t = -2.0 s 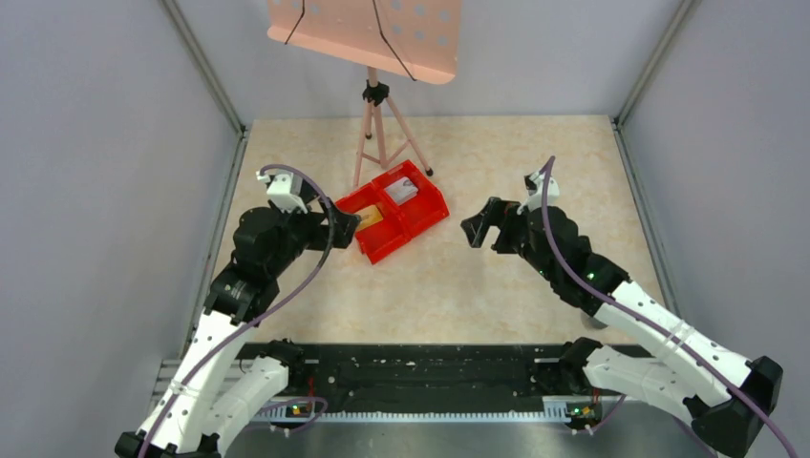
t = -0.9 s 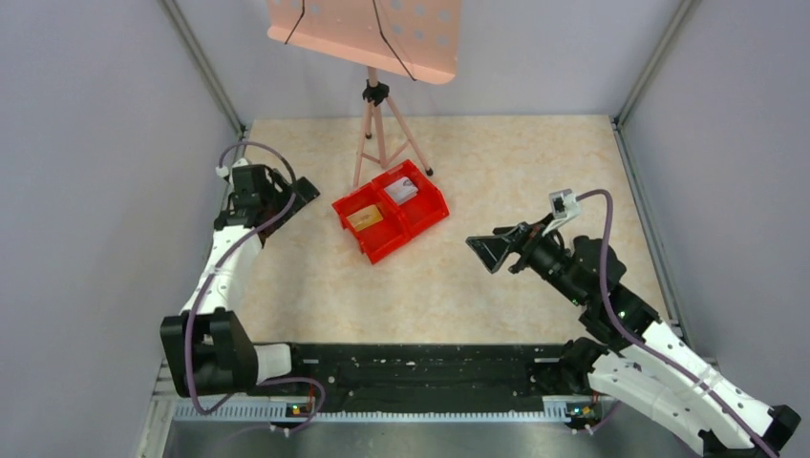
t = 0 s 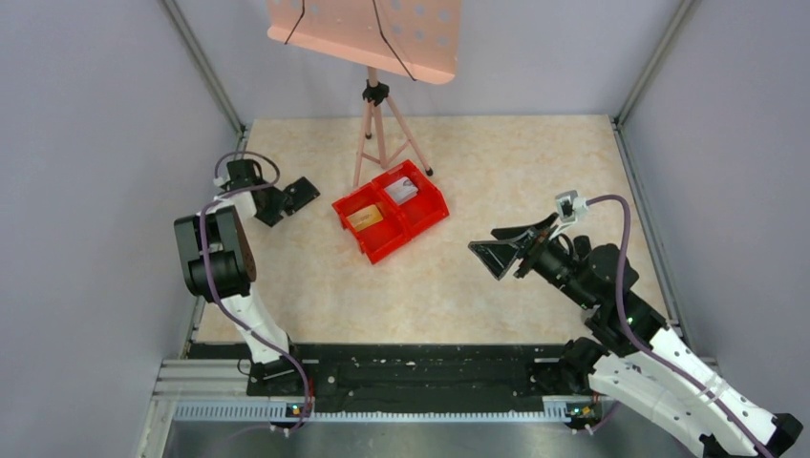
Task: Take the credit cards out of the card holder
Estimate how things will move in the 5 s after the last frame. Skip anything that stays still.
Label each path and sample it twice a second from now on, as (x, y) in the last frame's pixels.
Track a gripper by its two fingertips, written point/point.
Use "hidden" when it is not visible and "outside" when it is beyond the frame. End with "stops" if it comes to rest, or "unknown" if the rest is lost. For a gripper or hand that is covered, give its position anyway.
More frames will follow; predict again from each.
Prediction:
black card holder: (301, 194) (300, 197) (297, 214) (293, 246) (328, 268) (387, 302) (411, 302) stops
robot's left gripper: (281, 217)/(289, 204) (283, 208)/(284, 207) (283, 227)/(283, 227) (278, 254)/(278, 254) (314, 272)/(314, 272) (369, 309)/(369, 309) (397, 293)/(399, 293) (383, 288)/(395, 284) (374, 299)/(385, 295) (372, 304)/(383, 300) (374, 307)/(385, 303)
robot's right gripper: (469, 242)/(490, 230) (470, 240)/(491, 230) (472, 240)/(495, 231) (480, 242)/(504, 234) (479, 242)/(504, 237) (474, 244)/(500, 240) (463, 271)/(478, 266) (442, 277)/(452, 270) (416, 293)/(429, 277) (402, 297)/(414, 279) (407, 289)/(409, 286)

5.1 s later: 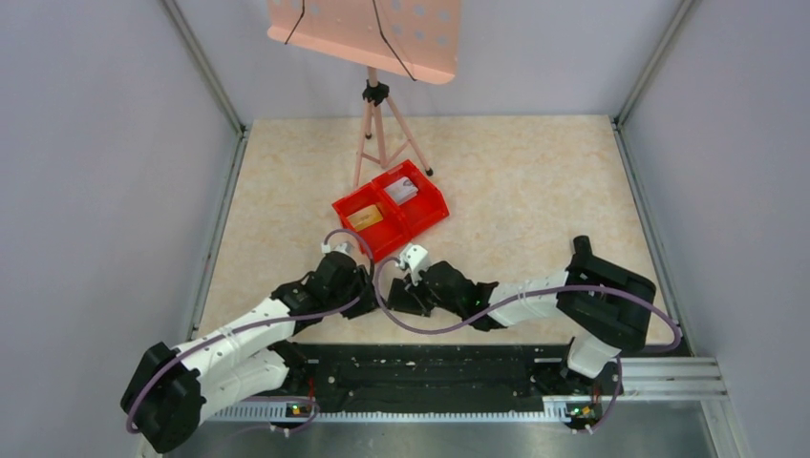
black card holder: (410, 297) (416, 301) (420, 307) (420, 307) (420, 305) (421, 305) (423, 308) (425, 311) (427, 311) stops
robot's left gripper: (375, 308)/(385, 303) (381, 307)/(391, 303) (390, 310)/(398, 306) (393, 312)/(400, 308) (394, 315)/(399, 312) (392, 317)/(395, 316) (390, 316)/(397, 313) (395, 310)/(405, 305) (406, 314)/(406, 314) stops
robot's right gripper: (409, 288)/(410, 286) (415, 291)/(415, 291) (416, 295)/(422, 292) (417, 297)/(426, 289) (416, 301)/(426, 291) (420, 292)/(420, 292) (426, 297)/(426, 297) (425, 297)/(425, 297) (428, 296)/(428, 296) (436, 292)/(436, 292) (449, 286)/(449, 286)

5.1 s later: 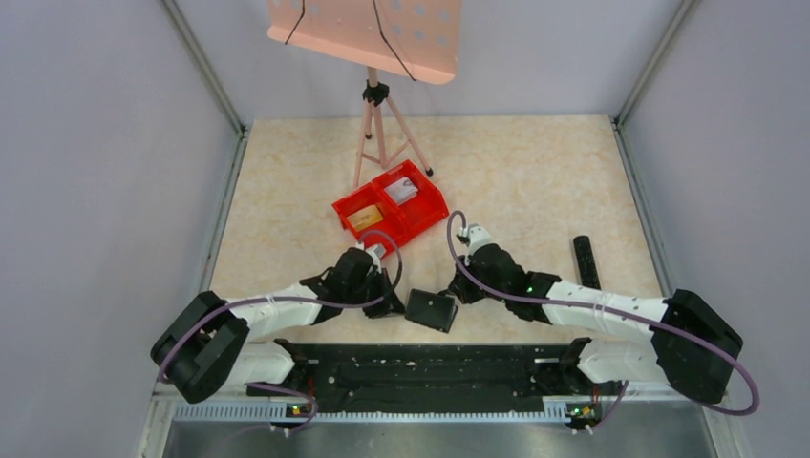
black card holder: (432, 310) (438, 298) (440, 296) (447, 291) (447, 294) (443, 294) (440, 294) stops
robot's left gripper: (406, 311)/(406, 311) (393, 298)/(406, 295) (402, 294)/(417, 289) (404, 298)/(418, 293) (400, 300)/(414, 296) (368, 274)/(385, 270) (338, 272)/(362, 267) (340, 273)/(362, 270) (365, 283)/(384, 281) (381, 298)/(397, 296) (393, 299)/(405, 296)
robot's right gripper: (450, 286)/(450, 286) (447, 274)/(447, 274) (446, 273)/(446, 273) (479, 275)/(479, 275) (476, 275)/(490, 277) (427, 277)/(448, 273) (421, 300)/(447, 291) (420, 299)/(443, 291) (423, 295)/(437, 290) (433, 294)/(443, 292) (460, 285)/(466, 285)

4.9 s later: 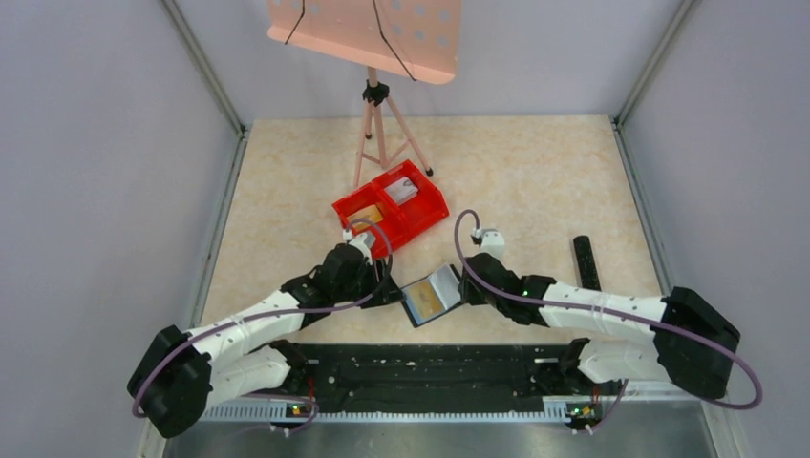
robot's left gripper: (392, 298)/(405, 296) (401, 300)/(411, 297) (386, 289)/(397, 286) (357, 283)/(369, 278) (356, 286)/(368, 281) (374, 293)/(385, 290) (392, 295)/(402, 292) (403, 296)/(411, 293) stops
robot's right gripper: (460, 287)/(466, 286) (426, 285)/(429, 285) (415, 292)/(436, 286) (411, 297)/(437, 288) (413, 298)/(433, 291) (414, 297)/(432, 291) (434, 293)/(444, 290) (452, 291)/(459, 289) (453, 289)/(466, 286) (452, 282)/(454, 281) (454, 283)/(460, 281)

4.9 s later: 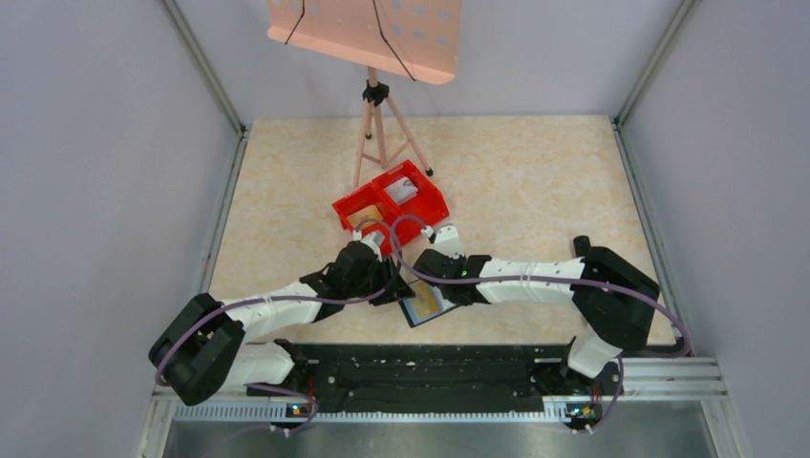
robot's right gripper: (453, 283)/(458, 281) (453, 279)/(453, 279) (444, 286)/(447, 286) (432, 286)/(435, 286) (430, 289)/(433, 289) (428, 292)/(431, 291) (434, 293)/(434, 293) (439, 292)/(439, 292) (447, 288)/(447, 288) (443, 289)/(444, 289) (438, 295)/(440, 296)

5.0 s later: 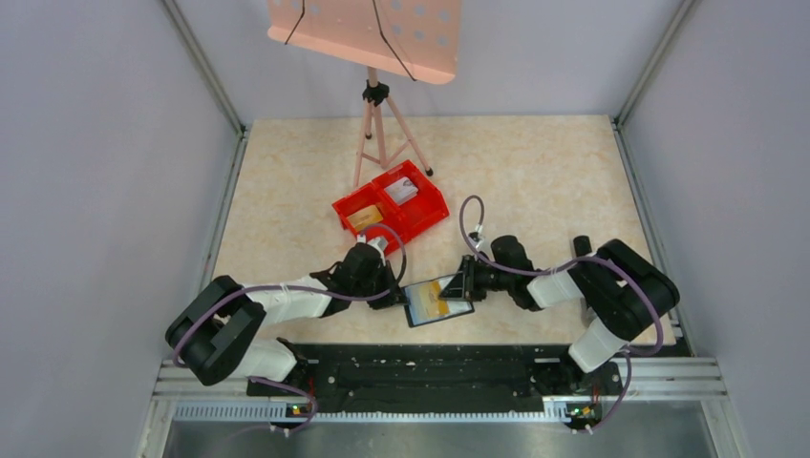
gold credit card: (435, 300) (440, 295) (450, 287) (446, 290) (439, 297) (438, 292) (441, 276) (445, 258) (441, 277) (437, 288) (437, 291)
robot's left gripper: (408, 301)/(408, 301) (408, 301)/(408, 301) (402, 290)/(420, 287) (411, 267)/(426, 269) (421, 280)/(430, 284) (423, 282)/(431, 285) (419, 268)/(431, 264) (441, 261)/(444, 260) (439, 278)/(439, 278) (434, 290)/(434, 290) (435, 293)/(435, 293)
robot's right gripper: (438, 296)/(440, 296) (445, 290)/(445, 290) (459, 279)/(459, 279) (448, 286)/(448, 286) (445, 291)/(445, 291) (444, 289)/(444, 289) (450, 257)/(450, 257) (456, 255)/(456, 255) (456, 258)/(462, 253) (450, 280)/(452, 274) (447, 273)/(447, 272)

